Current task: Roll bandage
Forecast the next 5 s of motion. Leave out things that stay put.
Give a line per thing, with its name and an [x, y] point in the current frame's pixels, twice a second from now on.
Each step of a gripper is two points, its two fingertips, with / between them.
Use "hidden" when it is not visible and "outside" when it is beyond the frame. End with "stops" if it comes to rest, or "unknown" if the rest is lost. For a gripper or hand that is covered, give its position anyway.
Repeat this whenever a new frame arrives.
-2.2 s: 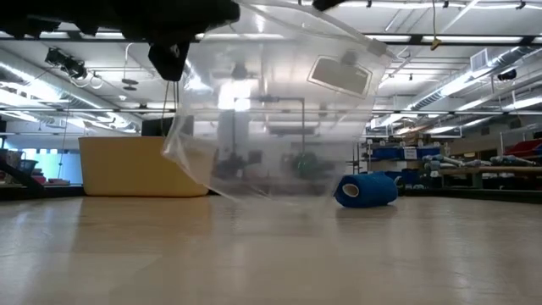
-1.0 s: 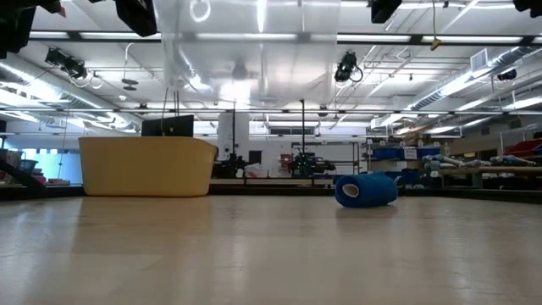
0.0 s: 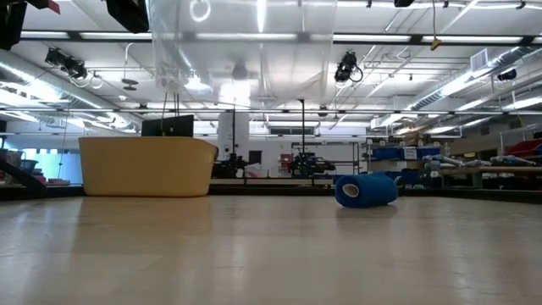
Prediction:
clear zip bag: [240, 25] [245, 25] [232, 27] [219, 26] [204, 27] [208, 56] [210, 75] [210, 89] [211, 103] [208, 108] [208, 110]
robot's left gripper: outside outside outside outside outside outside [240, 22]/[240, 22] [223, 36]/[223, 36] [198, 25]/[198, 25] [194, 36]/[194, 36] [195, 37]/[195, 37]
robot's right gripper: outside outside outside outside outside [282, 2]/[282, 2] [308, 38]/[307, 40] [328, 17]/[322, 33] [377, 61]/[375, 70] [397, 151]/[398, 153] [385, 178]/[389, 183]

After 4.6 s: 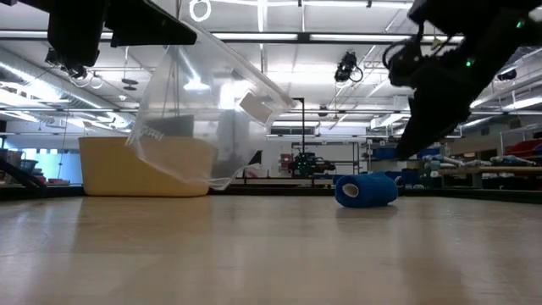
clear zip bag: [207, 108] [208, 110] [208, 110] [208, 110] [212, 113] [226, 115] [238, 114] [236, 110] [218, 98] [207, 89] [232, 93]
blue bandage roll: [366, 190] [365, 190] [369, 190] [350, 187] [327, 149] [315, 58] [301, 8] [304, 15] [304, 19] [298, 28] [294, 17]
robot's left gripper: [194, 37]/[194, 37] [195, 37]/[195, 37] [195, 38]/[195, 38] [195, 38]/[195, 38] [200, 42]/[200, 42] [206, 38]/[206, 38] [222, 33]/[222, 33] [223, 27]/[223, 27] [225, 20]/[225, 20] [232, 12]/[232, 12] [232, 10]/[232, 10]
robot's right gripper: [395, 156]/[398, 158] [382, 176]/[386, 182] [383, 179]/[387, 188] [368, 171]/[369, 179] [350, 155]/[350, 156] [363, 43]/[363, 44] outside outside outside outside outside

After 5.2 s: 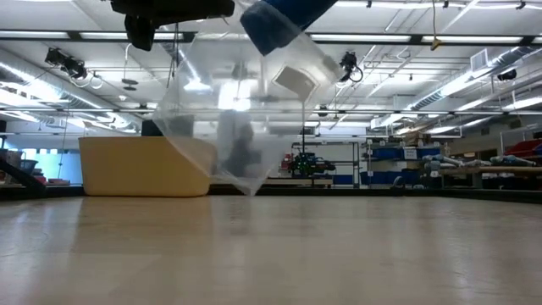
clear zip bag: [246, 96] [228, 66] [211, 36] hidden hidden hidden hidden hidden hidden hidden [255, 29]
blue bandage roll: [293, 10] hidden hidden hidden hidden hidden hidden hidden hidden hidden [252, 60]
robot's left gripper: [232, 9]/[232, 9] outside outside outside outside outside outside outside outside outside outside
robot's right gripper: outside [315, 2]/[314, 2] outside outside outside outside outside outside outside outside outside

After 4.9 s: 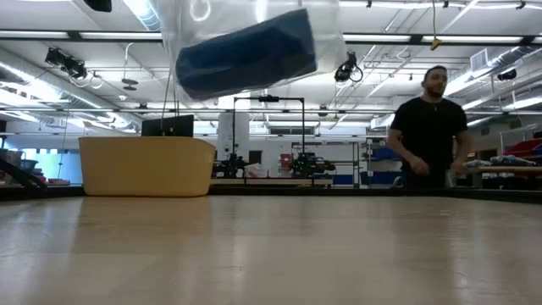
clear zip bag: [252, 27] [264, 38] [257, 49] [254, 62] [255, 66] [254, 67] [261, 70] [266, 73] stops
blue bandage roll: [247, 57] [270, 73] [274, 90] [280, 110] [278, 115] [278, 118] [285, 122] [291, 125] stops
robot's left gripper: outside outside outside outside outside outside outside outside outside [247, 3]/[246, 2] [220, 13]/[219, 12]

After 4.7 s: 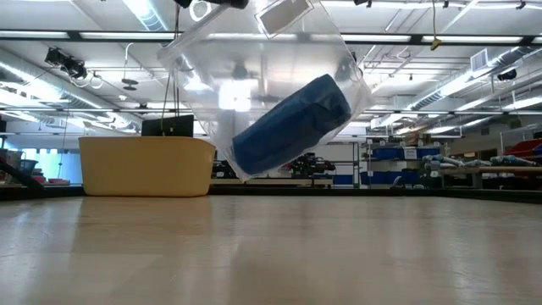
clear zip bag: [267, 75] [262, 73] [256, 72] [248, 70] [258, 71] [269, 73] [269, 74] [269, 81] [212, 72] [168, 69] [136, 80]
blue bandage roll: [291, 125] [291, 125] [288, 124] [279, 123] [290, 121] [301, 120] [302, 122] [291, 125] [228, 107] [183, 99] [145, 108]
robot's left gripper: [237, 6]/[237, 5] [210, 21]/[208, 20] [183, 15]/[181, 14] [158, 18]/[156, 16] [147, 25]/[136, 15] [184, 4]/outside [236, 21]/[235, 10] [254, 30]/[254, 30] [211, 38]/[212, 38] [170, 23]/[170, 23] [140, 56]/[140, 56]

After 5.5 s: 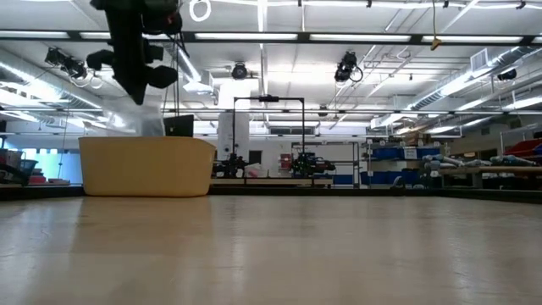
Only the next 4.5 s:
clear zip bag: [134, 129] [123, 144] hidden hidden hidden hidden hidden hidden hidden hidden
robot's left gripper: [139, 102]/[139, 102] [131, 121]/[131, 121] [127, 119]/[128, 120] [148, 113]/[156, 116] [191, 82]/[199, 81] [232, 39]/[232, 39] [212, 64]/[212, 63] [186, 68]/[186, 67] [164, 88]/[164, 88] [163, 72]/[163, 72]
robot's right gripper: outside outside outside outside outside outside [313, 24]/[313, 24] [404, 39]/[404, 39] [419, 58]/[419, 58] [413, 46]/[413, 46]

